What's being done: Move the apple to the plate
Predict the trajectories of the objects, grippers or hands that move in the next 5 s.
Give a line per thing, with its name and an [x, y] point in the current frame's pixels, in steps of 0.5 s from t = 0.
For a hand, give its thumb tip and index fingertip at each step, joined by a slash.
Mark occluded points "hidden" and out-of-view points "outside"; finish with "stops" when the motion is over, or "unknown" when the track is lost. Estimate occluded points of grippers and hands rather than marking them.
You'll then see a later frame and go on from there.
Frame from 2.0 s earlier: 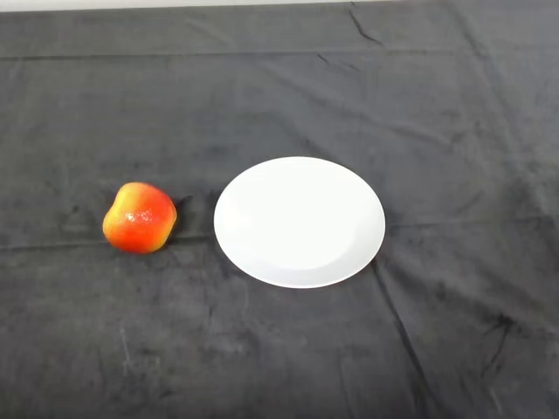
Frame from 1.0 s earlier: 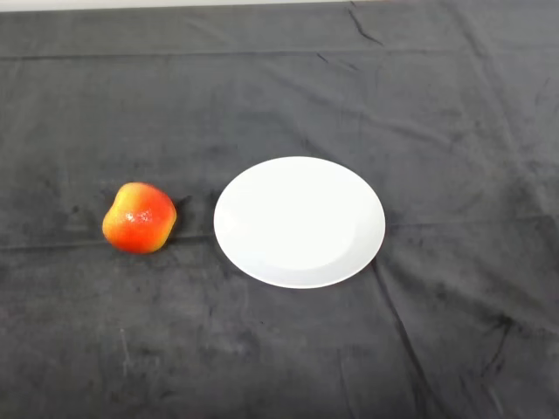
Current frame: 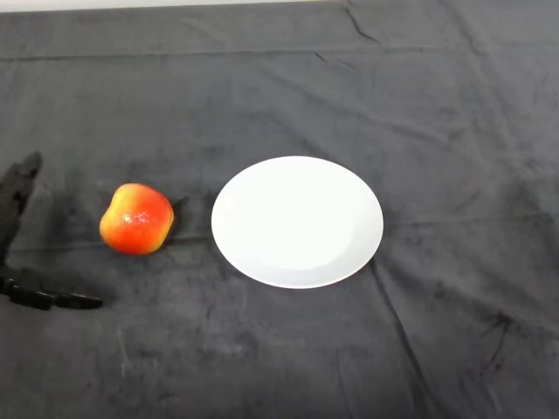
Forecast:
red and yellow apple: [139, 218] [139, 218] [139, 218] [140, 216] [177, 202] [197, 197] [257, 187] [291, 182] [307, 214] [308, 217] [319, 191]
black robot hand: [101, 303]/[38, 154] [161, 297]/[112, 150] [183, 267]/[112, 126] [184, 260]/[140, 162] [212, 237]/[195, 161] [227, 235]/[215, 155] [284, 230]/[283, 142] [312, 229]/[322, 138] [322, 260]/[343, 175] [322, 263]/[343, 178] [321, 262]/[321, 121]

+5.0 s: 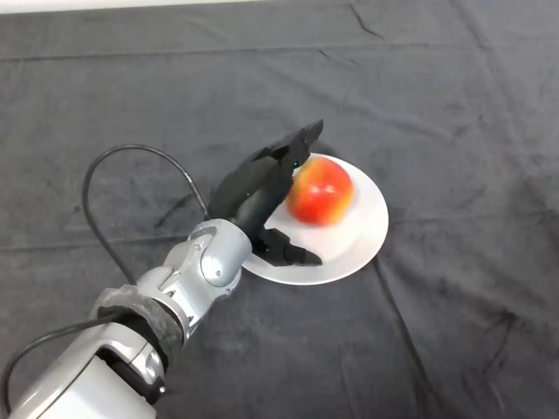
red and yellow apple: [319, 191] [342, 213] [314, 203] [303, 175] [314, 182] [301, 186] stops
black robot hand: [321, 262]/[321, 121] [279, 244]/[262, 79] [182, 167]/[88, 0] [90, 116]/[0, 0] [8, 132]/[0, 17] outside outside outside outside outside outside

